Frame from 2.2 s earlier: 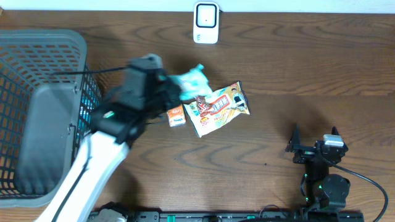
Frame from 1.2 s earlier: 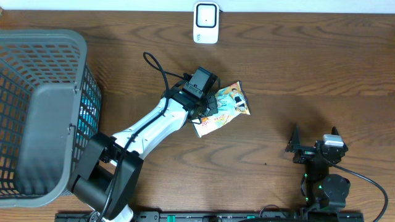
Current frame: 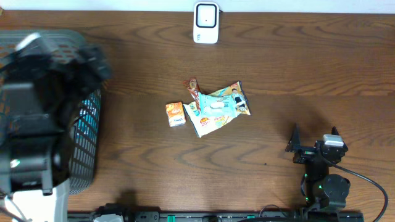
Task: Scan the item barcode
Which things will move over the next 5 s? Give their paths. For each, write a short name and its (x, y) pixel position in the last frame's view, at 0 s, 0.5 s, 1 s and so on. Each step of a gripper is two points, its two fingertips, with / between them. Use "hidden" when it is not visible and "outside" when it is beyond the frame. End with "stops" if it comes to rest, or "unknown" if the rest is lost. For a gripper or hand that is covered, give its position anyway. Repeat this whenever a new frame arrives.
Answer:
blue mouthwash bottle: (87, 114) (87, 114) (87, 114) (87, 114) (87, 114) (87, 114) (87, 114) (88, 116) (84, 117) (79, 117) (73, 115)
robot's left gripper: (66, 71)/(96, 48) (30, 115)/(52, 86) (54, 118)/(80, 100) (55, 115)/(84, 105) (50, 112)/(76, 95) (57, 120)/(80, 100) (64, 121)/(88, 104) (67, 121)/(94, 112) (67, 122)/(94, 115) (64, 124)/(92, 117) (61, 122)/(84, 113)

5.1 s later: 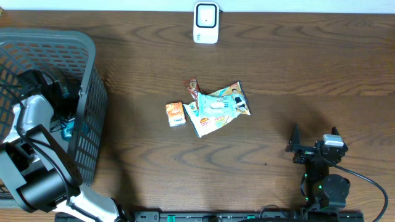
blue mouthwash bottle: (72, 115) (69, 115) (67, 114) (64, 113) (53, 103) (41, 90) (123, 86) (226, 87) (250, 106) (256, 113) (263, 120)
teal wipes pack: (217, 105) (217, 105) (217, 105) (217, 105) (217, 105) (217, 105) (217, 105) (217, 105) (217, 105) (214, 105) (209, 105)
robot's left gripper: (57, 122)/(84, 110) (57, 123)/(74, 109) (58, 123)/(71, 109) (61, 122)/(74, 107) (47, 108)/(60, 92) (33, 94)/(47, 77) (110, 69)/(126, 61) (228, 77)/(246, 79) (246, 103)/(261, 106) (244, 104)/(266, 107) (234, 85)/(259, 88)

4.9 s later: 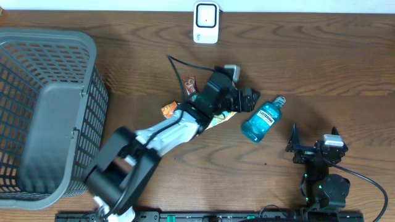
robot's left gripper: (235, 91)/(259, 93) (212, 65)/(242, 72) (122, 47)/(161, 48) (11, 37)/(61, 22) (34, 85)/(94, 93) (37, 163)/(96, 189) (34, 203)/outside outside/(37, 190) (23, 151)/(68, 150) (48, 134)/(87, 129) (63, 133)/(100, 128)
robot's right gripper: (297, 124)/(332, 128) (297, 124)/(332, 128) (297, 124)/(332, 128) (297, 124)/(332, 128) (297, 124)/(332, 128) (297, 124)/(332, 128) (297, 124)/(332, 128) (292, 124)/(322, 128) (275, 129)/(297, 127) (264, 108)/(289, 109) (221, 98)/(242, 94)

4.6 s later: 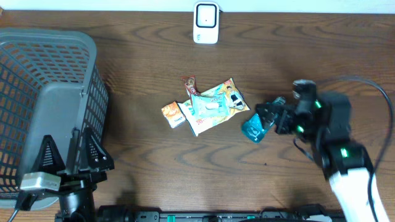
blue mouthwash bottle: (263, 120) (263, 120) (263, 120) (263, 120) (264, 121) (266, 122) (269, 123) (269, 124) (255, 123) (241, 122) (232, 121)
teal wipes pack: (209, 105) (209, 105) (209, 105) (209, 105) (209, 105) (209, 105) (209, 105) (208, 106) (200, 106) (193, 106) (189, 107)
large yellow and white packet: (214, 107) (214, 107) (214, 107) (214, 107) (214, 107) (214, 107) (214, 107) (212, 107) (205, 107) (197, 108) (193, 109)
small orange pack: (173, 115) (173, 115) (173, 115) (173, 115) (173, 115) (173, 115) (173, 115) (172, 115) (165, 116) (158, 117) (154, 117)
red snack bar: (191, 91) (191, 91) (191, 91) (191, 91) (191, 91) (191, 91) (191, 91) (191, 90) (187, 89) (183, 88) (180, 87)
robot's left gripper: (50, 135)/(88, 128) (70, 131)/(107, 129) (99, 125)/(131, 125) (105, 129)/(135, 128) (110, 139)/(139, 136) (117, 166)/(144, 160) stops
robot's right gripper: (256, 105)/(282, 107) (212, 104)/(234, 97) (218, 112)/(248, 111) (234, 111)/(265, 117) (253, 112)/(282, 124) (258, 120)/(285, 132) (262, 119)/(289, 131) (263, 127)/(288, 138) (264, 127)/(277, 133) (230, 124)/(240, 125) (223, 132)/(235, 130)

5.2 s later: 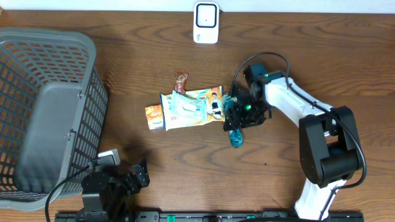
blue mouthwash bottle: (232, 121) (232, 121) (232, 121) (232, 121) (232, 121) (233, 121) (234, 119) (225, 114) (208, 117) (194, 123) (198, 89)
teal wipes pack: (189, 107) (189, 107) (189, 107) (189, 107) (189, 107) (189, 107) (189, 107) (184, 107) (180, 107) stops
small orange pack: (154, 117) (154, 117) (154, 117) (154, 117) (154, 117) (154, 117) (154, 117) (149, 117) (146, 117) stops
robot's right gripper: (225, 129)/(240, 126) (226, 111)/(247, 109) (245, 104)/(275, 103) (231, 122)/(260, 121) (224, 131)/(247, 132) (229, 142)/(245, 143) (233, 140)/(241, 141) (227, 140)/(234, 138) (217, 140)/(223, 136) (207, 150)/(210, 143) (210, 109)/(216, 102)

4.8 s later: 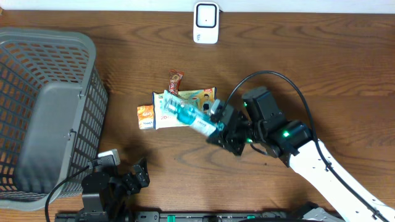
blue mouthwash bottle: (193, 118) (204, 44) (202, 10) (199, 7) (204, 8) (309, 15) (339, 48) (369, 81) (394, 107) stops
robot's right gripper: (208, 138)/(212, 130) (217, 69)/(225, 64) (219, 25)/(226, 20) (221, 18)/(224, 12) (230, 18)/(232, 11) (337, 15)/(346, 9) (394, 84)/outside outside outside (268, 43)/(289, 45) (175, 99)/(189, 77)

